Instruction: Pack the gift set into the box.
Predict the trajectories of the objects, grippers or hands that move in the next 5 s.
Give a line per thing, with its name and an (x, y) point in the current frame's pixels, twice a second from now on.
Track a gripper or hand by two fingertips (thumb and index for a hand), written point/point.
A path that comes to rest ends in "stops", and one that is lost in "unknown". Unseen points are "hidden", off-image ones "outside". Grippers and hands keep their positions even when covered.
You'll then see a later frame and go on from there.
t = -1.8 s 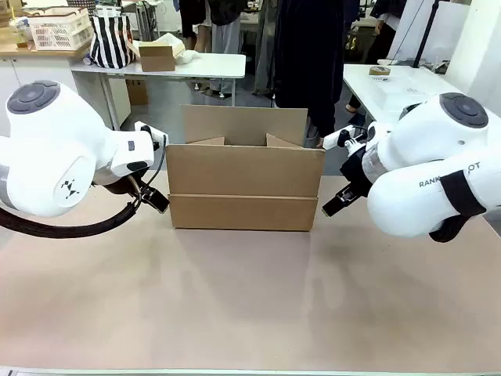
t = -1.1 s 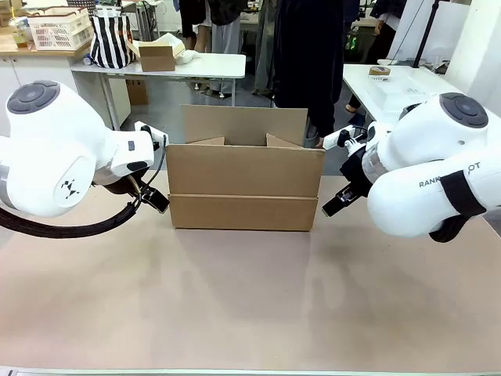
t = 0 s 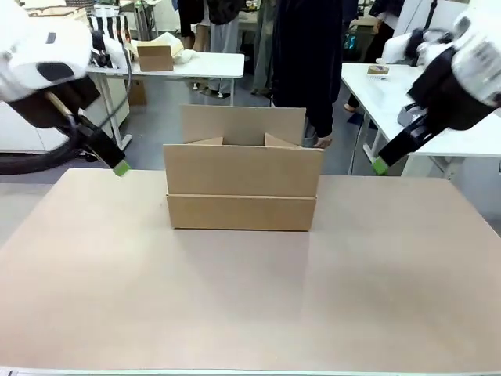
white pen: hidden hidden hidden hidden hidden hidden (423, 86) (430, 65) (416, 67) (409, 90) (409, 96)
hand on the left: (315, 146)/(323, 148) (317, 146)/(324, 149) (315, 146)/(323, 149) (315, 146)/(322, 148) (314, 146)/(321, 149) (319, 151)/(326, 154) (324, 156)/(329, 160) (324, 156)/(330, 159) (328, 153)/(334, 156) (323, 153)/(329, 156) (318, 153)/(324, 156)
hand on the right: outside outside outside outside outside outside (413, 74)/(418, 75) (422, 68)/(427, 66) (409, 67)/(415, 66) (407, 85)/(412, 86) (406, 94)/(414, 96)
robot's left gripper: (125, 171)/(95, 146) (126, 162)/(103, 148) (15, 77)/(46, 106) (17, 88)/(45, 123) outside/(30, 110) (58, 53)/(75, 93) (197, 78)/(167, 91) (220, 114)/(185, 117) (214, 102)/(178, 107) (237, 130)/(202, 133) (249, 154)/(215, 151)
robot's right gripper: (410, 149)/(378, 168) (394, 159)/(376, 163) (452, 141)/(483, 104) (464, 125)/outside (467, 128)/outside stops

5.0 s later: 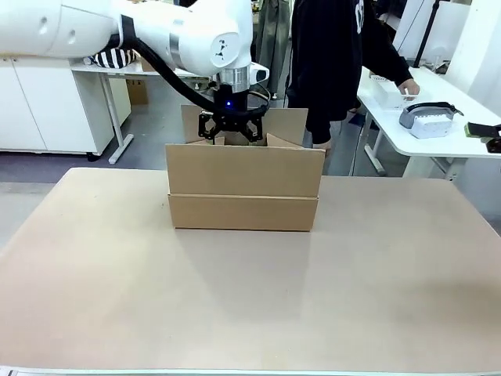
hand on the left: (318, 153)/(324, 156) (356, 122)/(359, 128) (395, 91)/(395, 100) (434, 98)/(436, 103) (444, 83)/(447, 88) (427, 67)/(430, 72) (408, 91)/(415, 94) (410, 96)/(422, 96) (416, 117)/(431, 112) (420, 133)/(439, 125) outside
hand on the right: (406, 94)/(414, 96) (396, 79)/(404, 79) (387, 65)/(394, 61) outside outside outside outside outside outside outside outside
robot's left gripper: (249, 154)/(215, 151) (240, 164)/(207, 155) (228, 170)/(197, 157) (216, 176)/(187, 162) (211, 170)/(181, 154) (201, 158)/(170, 141) (190, 145)/(155, 131) (174, 143)/(135, 139) (163, 144)/(125, 147) (163, 151)/(133, 161) (160, 152)/(136, 164)

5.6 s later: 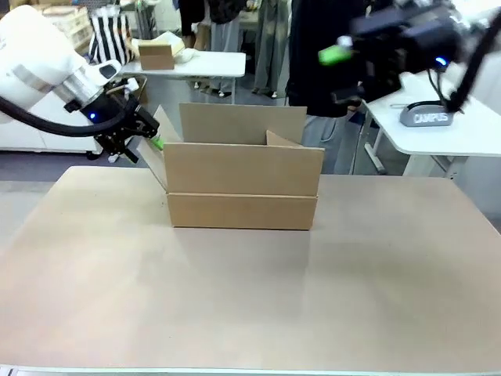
gray CAMPUS pencil case: (428, 116) (428, 116) (428, 116) (428, 116) (428, 116) (428, 110) (428, 99) hidden hidden hidden hidden
hand on the left: outside (412, 85)/(419, 85) (418, 80)/(425, 78) (424, 88)/(435, 85) (421, 115)/(436, 109) (415, 116)/(428, 109) (414, 107)/(427, 101) outside outside outside outside
robot's right gripper: (334, 100)/(323, 62) (284, 98)/(256, 79) (288, 114)/(251, 105) (296, 124)/(258, 128) (317, 126)/(279, 138) (296, 135)/(260, 149) (289, 148)/(256, 160) (289, 154)/(257, 166) (292, 160)/(262, 171) (299, 164)/(269, 176) (315, 156)/(285, 169)

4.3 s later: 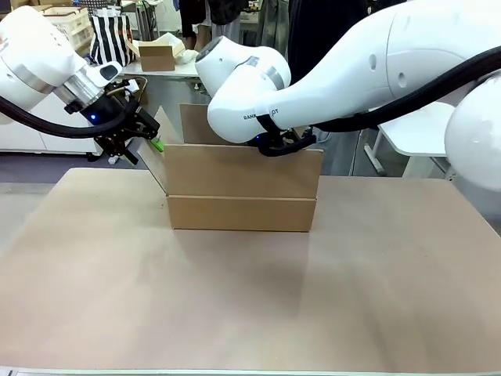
brown cardboard box: (241, 172) (244, 172) (247, 173) (249, 173) stops
white plastic basket: hidden hidden hidden (401, 92) (401, 92) hidden hidden (388, 89) (355, 92) (333, 85) (318, 72)
gray CAMPUS pencil case: hidden hidden hidden hidden hidden hidden hidden hidden (338, 89) (330, 80) (316, 65)
small white plastic case: hidden hidden hidden hidden hidden hidden hidden hidden (359, 94) (350, 87) (337, 76)
yellow highlighter: hidden hidden hidden hidden hidden hidden hidden hidden (328, 110) (313, 101) (287, 87)
hand on the left: outside outside outside outside outside outside outside (379, 95)/(378, 103) (336, 94)/(333, 101) (304, 82)/(300, 91) (277, 62)/(274, 74)
hand on the right: outside outside outside outside outside outside outside (361, 76)/(368, 77) (356, 77)/(363, 80) (353, 68)/(361, 75) (351, 55)/(360, 64)
robot's right gripper: (297, 162)/(266, 174) (306, 161)/(276, 173) (328, 151)/(296, 164) (343, 147)/(309, 158) (352, 150)/(317, 157) (361, 157)/(327, 157) (368, 171)/(338, 165) (360, 178)/(336, 168) stops

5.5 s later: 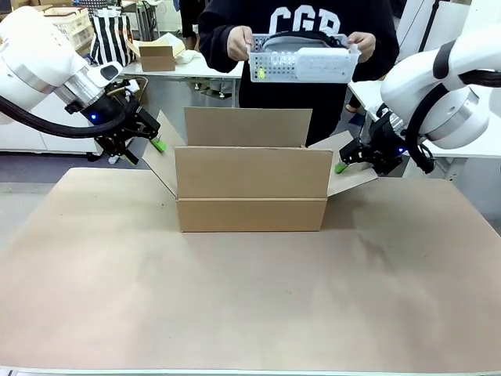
white plastic basket: (303, 59) (279, 79) (257, 119) (250, 152) hidden hidden hidden hidden hidden hidden hidden
gray CAMPUS pencil case: (302, 51) (278, 68) (257, 110) (250, 150) hidden hidden hidden hidden hidden hidden hidden
small white plastic case: (323, 64) (303, 84) (285, 111) hidden hidden hidden hidden hidden hidden hidden hidden
yellow highlighter: (261, 74) (231, 94) (208, 120) hidden hidden hidden hidden hidden hidden hidden hidden
hand on the left: (251, 43)/(247, 57) (220, 59)/(214, 73) (197, 101)/(188, 112) (199, 142)/(189, 150) (199, 132)/(190, 147) (199, 123)/(191, 143) (200, 117)/(192, 141) outside outside outside outside
hand on the right: (349, 41)/(359, 54) (334, 58)/(344, 69) (315, 102)/(325, 110) (303, 143)/(315, 150) (310, 137)/(316, 147) (316, 132)/(317, 144) (320, 129)/(318, 143) outside outside outside outside
robot's left gripper: (163, 151)/(138, 163) (163, 151)/(138, 163) (163, 151)/(138, 163) (163, 151)/(138, 163) (163, 151)/(138, 163) (163, 151)/(138, 163) (163, 151)/(138, 163) (163, 151)/(138, 163) (163, 151)/(138, 163) (163, 150)/(138, 162) (119, 70)/(101, 98)
robot's right gripper: (363, 179)/(337, 170) (363, 179)/(337, 170) (363, 179)/(337, 170) (363, 179)/(337, 170) (363, 179)/(337, 170) (363, 179)/(337, 170) (363, 179)/(337, 170) (363, 179)/(337, 170) (363, 179)/(337, 170) (363, 179)/(338, 170) (444, 131)/(429, 106)

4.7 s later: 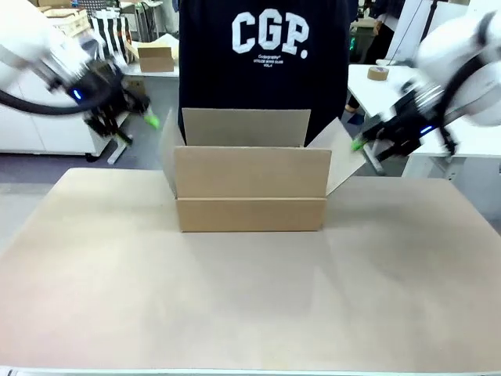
brown cardboard box: (254, 172) (254, 172) (254, 171) (253, 172) (251, 173) (251, 173) (251, 173) (251, 173) (251, 176) (251, 182) (251, 189)
hand on the left: outside outside (242, 108)/(248, 116) (241, 129)/(246, 143) (239, 164)/(242, 188) (209, 148)/(216, 164) (194, 153)/(188, 180) (198, 162)/(187, 188) (209, 164)/(204, 182) (224, 166)/(222, 186) (240, 169)/(240, 191)
hand on the right: outside outside (329, 108)/(341, 125) (311, 110)/(324, 128) (282, 114)/(294, 134) (275, 116)/(284, 149) (274, 116)/(280, 155) (274, 115)/(280, 155) (266, 120)/(272, 156) (251, 133)/(252, 155) (236, 146)/(231, 154)
robot's left gripper: (159, 131)/(135, 146) (86, 58)/(81, 96) (12, 65)/(36, 113) (38, 63)/(56, 109) stops
robot's right gripper: (376, 164)/(351, 152) (481, 138)/(480, 103) outside (498, 155)/outside stops

